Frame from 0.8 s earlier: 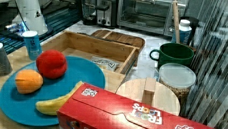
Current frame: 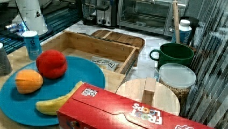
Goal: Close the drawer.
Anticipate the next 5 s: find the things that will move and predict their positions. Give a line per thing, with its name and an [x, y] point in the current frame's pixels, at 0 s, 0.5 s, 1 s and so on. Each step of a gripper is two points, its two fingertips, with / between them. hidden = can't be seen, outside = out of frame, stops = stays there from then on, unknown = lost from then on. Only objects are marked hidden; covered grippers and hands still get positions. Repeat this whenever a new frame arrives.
wooden drawer with black handle: [91, 56] [91, 56] [91, 56] [91, 56] [91, 56] [91, 57] [90, 57] [86, 61] [78, 71] [71, 81] hidden
small Deep River chip bag: [104, 64] [104, 64] [104, 64] [104, 64] [103, 65] [103, 65] [103, 66] [100, 70] hidden hidden hidden
black robot gripper: outside outside outside [122, 19]/[124, 19] [117, 25]/[119, 25] [111, 33]/[113, 33] [105, 41]/[107, 41] [101, 44]/[104, 45] [93, 53]/[95, 53] [84, 61]/[87, 61] [81, 62]/[83, 63]

